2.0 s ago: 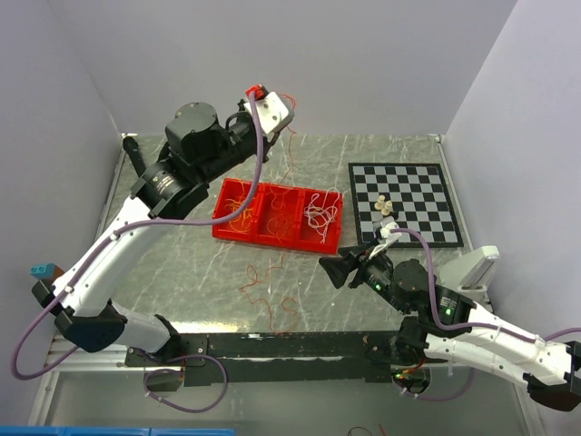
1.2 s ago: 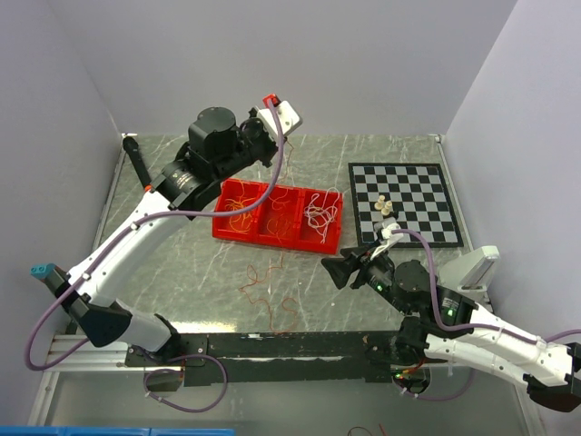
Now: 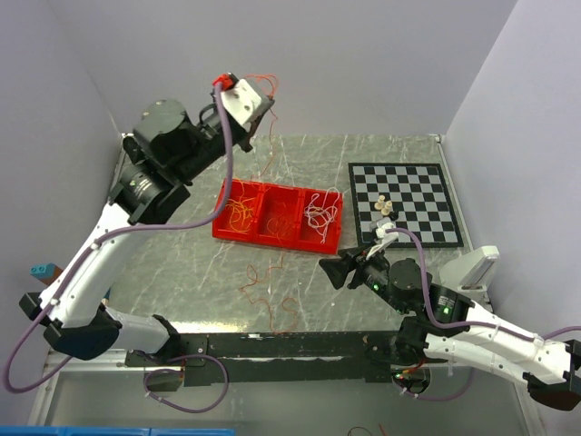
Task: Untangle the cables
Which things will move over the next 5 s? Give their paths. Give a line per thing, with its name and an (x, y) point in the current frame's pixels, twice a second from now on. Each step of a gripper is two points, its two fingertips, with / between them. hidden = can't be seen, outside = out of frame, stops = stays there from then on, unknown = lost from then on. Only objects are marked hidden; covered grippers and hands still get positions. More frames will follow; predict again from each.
thin red-orange cable: (272, 162) (280, 171) (280, 206) (277, 209) (277, 215) stops
robot's left gripper: (275, 100)/(275, 100) (280, 108)/(280, 108) (286, 143)/(286, 143) (278, 154)/(278, 154) (283, 177)/(283, 177) (283, 191)/(283, 191) (282, 210)/(282, 210) (285, 213)/(285, 213) (271, 174)/(294, 191) (179, 148)/(206, 156) (165, 190)/(190, 193)
robot's right gripper: (318, 261)/(336, 252) (320, 260)/(338, 251) (321, 259)/(339, 250) (321, 260)/(339, 251) (322, 260)/(340, 251) (324, 260)/(342, 251) (325, 259)/(343, 251) (325, 259)/(343, 252) (320, 262)/(338, 254) (286, 286)/(308, 268) (251, 298)/(268, 274)

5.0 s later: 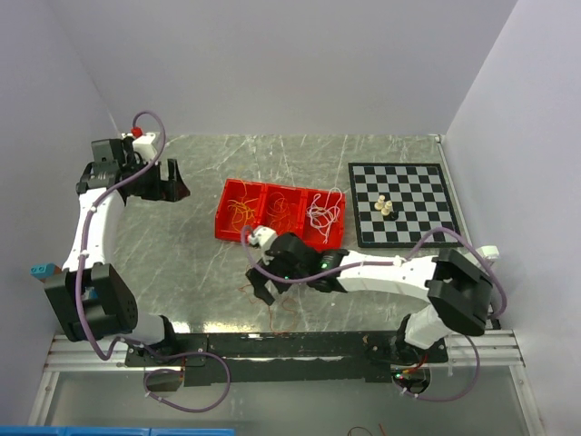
thin red-orange cable: (270, 292) (271, 296) hidden (288, 228) (284, 216) (282, 208) (281, 207) (281, 209) (281, 212) (281, 218) (281, 220)
robot's left gripper: (165, 189)/(190, 192) (167, 194)/(192, 197) (170, 201)/(193, 204) stops
robot's right gripper: (256, 294)/(274, 272) (242, 309)/(254, 287) (250, 279)/(250, 279) (264, 214)/(264, 214) (264, 189)/(264, 189) (261, 165)/(261, 165) (246, 164)/(246, 164) (251, 149)/(251, 149) (256, 161)/(256, 161) (266, 190)/(266, 190) (282, 212)/(282, 212)

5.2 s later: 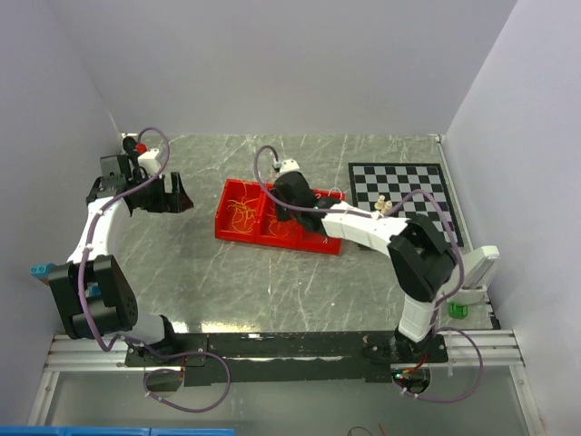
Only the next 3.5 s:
robot's right gripper: (279, 208)/(279, 208) (276, 215)/(276, 215) (269, 202)/(288, 199) (261, 168)/(281, 164) (270, 187)/(281, 185) (284, 203)/(284, 203) (274, 202)/(291, 199) (281, 192)/(304, 188)

